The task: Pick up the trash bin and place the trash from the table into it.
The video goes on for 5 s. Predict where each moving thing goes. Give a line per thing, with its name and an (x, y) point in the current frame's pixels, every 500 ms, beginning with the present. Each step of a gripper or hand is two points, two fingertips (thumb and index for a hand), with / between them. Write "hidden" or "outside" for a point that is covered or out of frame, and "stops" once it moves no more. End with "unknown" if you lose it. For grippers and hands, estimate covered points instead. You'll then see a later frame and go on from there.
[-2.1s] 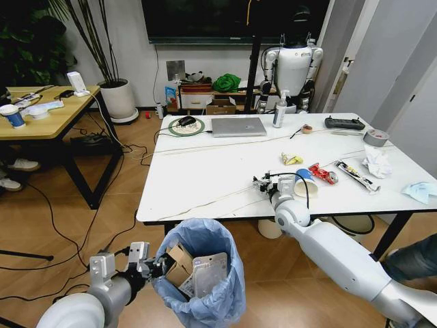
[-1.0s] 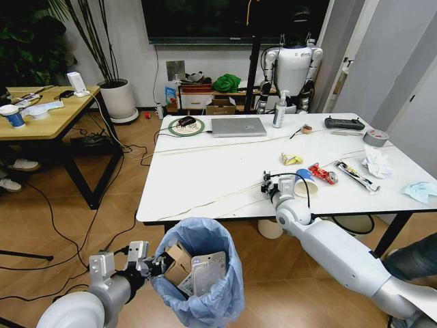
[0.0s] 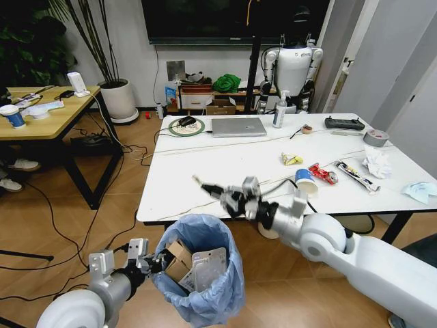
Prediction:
small green wrapper: (198, 180) (200, 228) hidden hidden hidden hidden hidden hidden hidden hidden hidden
blue paper cup: (305, 183) (305, 183) (305, 183) (305, 183) (305, 183) (305, 183) (305, 183) (307, 183) (294, 177) (247, 175) (212, 217)
robot's right gripper: (205, 193)/(205, 193) (210, 232)/(210, 233) (221, 205)/(218, 223) (264, 159)/(246, 174) (317, 162)/(295, 171) (334, 184)/(311, 192) (332, 186)/(311, 192) (325, 182)/(316, 185) (318, 182)/(318, 182) (259, 173)/(259, 173) (229, 203)/(229, 203)

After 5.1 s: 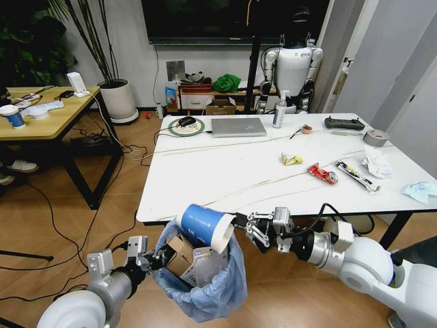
blue paper cup: (206, 227) (221, 239) (216, 244) (211, 247) (208, 244) (208, 243) (208, 243) (209, 244) (210, 245) stops
crumpled yellow wrapper: (292, 159) (292, 159) (292, 159) (292, 159) (292, 159) (279, 160) (263, 160) (258, 160) stops
crushed red can: (323, 174) (323, 174) (323, 174) (323, 174) (323, 174) (309, 175) (292, 175) (286, 175) (282, 175) stops
light blue face mask: (421, 191) (421, 191) (421, 191) (421, 191) (421, 191) (407, 192) (389, 193) (383, 194) (379, 194) stops
robot's right gripper: (228, 206)/(228, 206) (227, 220)/(224, 227) (235, 208)/(226, 232) (266, 173)/(249, 194) (309, 171)/(289, 179) (315, 176)/(295, 182) (314, 180)/(294, 187) (310, 182)/(290, 189) (312, 164)/(291, 175) (285, 154)/(268, 165) (275, 155)/(259, 167)

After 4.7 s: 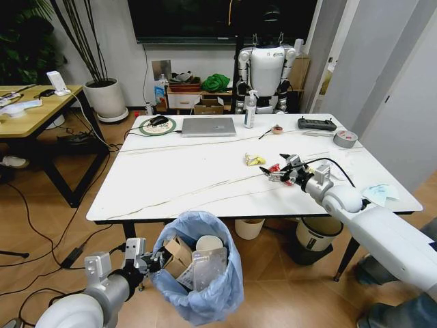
crumpled yellow wrapper: (255, 160) (255, 160) (255, 160) (255, 160) (255, 160) (254, 159) (254, 157) (254, 156) (234, 148) (218, 174) (198, 214)
robot's right gripper: (280, 156)/(263, 167) (273, 152)/(257, 164) (270, 147)/(255, 160) (263, 151)/(250, 164) (259, 151)/(247, 164) (258, 155)/(250, 164) (255, 159)/(252, 162) (257, 157)/(257, 158) (236, 138)/(236, 138) (238, 201)/(238, 201) (208, 217)/(208, 217)

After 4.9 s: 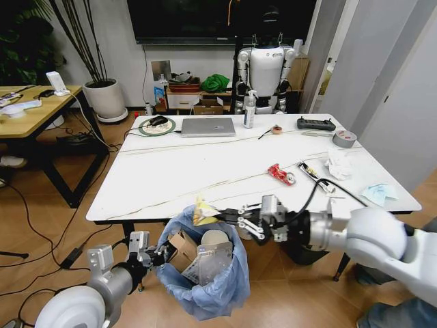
crumpled yellow wrapper: (204, 213) (175, 219) (181, 245) (191, 272) (196, 280) (198, 279) (197, 281) (196, 282) (195, 281) (194, 279) (194, 277)
crushed red can: (282, 175) (282, 175) (282, 175) (282, 175) (282, 175) (282, 175) (282, 175) (282, 175) (282, 174) (275, 170) (251, 170)
human hand on the left: outside outside outside outside outside (419, 154)/(427, 158) (400, 144)/(407, 147) (383, 132)/(389, 135) (378, 125)/(383, 128) (364, 114)/(368, 118) (347, 104)/(350, 107)
robot's right gripper: (217, 216)/(217, 216) (187, 221)/(187, 221) (185, 220)/(183, 233) (230, 156)/(218, 180) (282, 143)/(259, 154) (279, 163)/(259, 171) (287, 171)/(270, 177) (292, 172)/(275, 177) (295, 175)/(282, 178) (289, 176)/(280, 179) (266, 160)/(258, 166)

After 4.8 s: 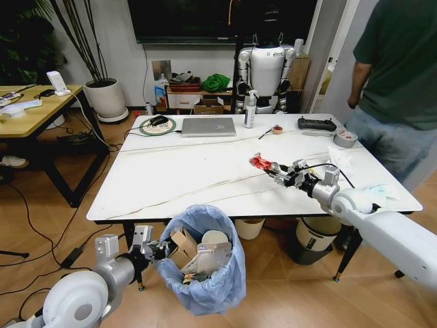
trash bin with blue liner: (201, 259) (203, 257) (205, 256) (209, 254) (209, 255) (206, 257) (203, 254) (204, 253) stops
crumpled yellow wrapper: (194, 278) (195, 276) (198, 274) (201, 272) (200, 274) (194, 276) (192, 273) (192, 271) stops
crushed red can: (264, 164) (232, 180) (208, 201) (203, 227) (208, 252) (208, 268) (206, 266) (206, 264) (208, 264) stops
light blue face mask: (379, 194) (379, 194) (379, 194) (379, 194) (379, 194) hidden hidden hidden (377, 194) (366, 194) (349, 195)
human hand on the left: (349, 105)/(352, 108) (345, 102)/(348, 106) (342, 101)/(345, 105) outside outside (298, 87)/(300, 92) (298, 91)/(301, 95) outside outside outside outside
human hand on the right: outside outside (420, 129)/(427, 127) (400, 121)/(405, 122) (374, 108)/(378, 110) outside outside outside outside outside outside
robot's right gripper: (278, 169)/(270, 172) (244, 166)/(237, 176) (222, 199)/(218, 216) (215, 206)/(212, 224) (226, 192)/(218, 222) (292, 147)/(272, 158) (338, 156)/(316, 162) (369, 186)/(344, 190) (373, 201)/(348, 205) stops

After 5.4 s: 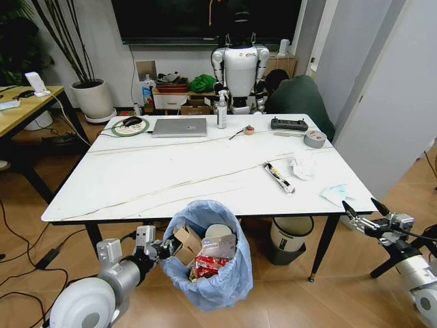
light blue face mask: (337, 195) (320, 195) (307, 195) (309, 195) (309, 195) (309, 194) (309, 192) (303, 186) (275, 175) (233, 206) (229, 227)
robot's left gripper: (176, 235)/(176, 235) (176, 235)/(176, 235) (176, 236)/(176, 236) (174, 236)/(174, 236) (173, 235)/(173, 235) (172, 235)/(172, 235) (172, 235)/(172, 235) (172, 234)/(173, 234) (173, 235)/(173, 235) (175, 235)/(175, 235) (185, 239)/(185, 239)
robot's right gripper: (371, 200)/(347, 204) (371, 201)/(347, 204) (368, 195)/(343, 199) (336, 186)/(314, 187) (321, 182)/(300, 184) (320, 192)/(300, 195) (314, 192)/(303, 193) (306, 192)/(306, 192) (275, 168)/(275, 168) (239, 216)/(239, 216) (237, 232)/(237, 232)

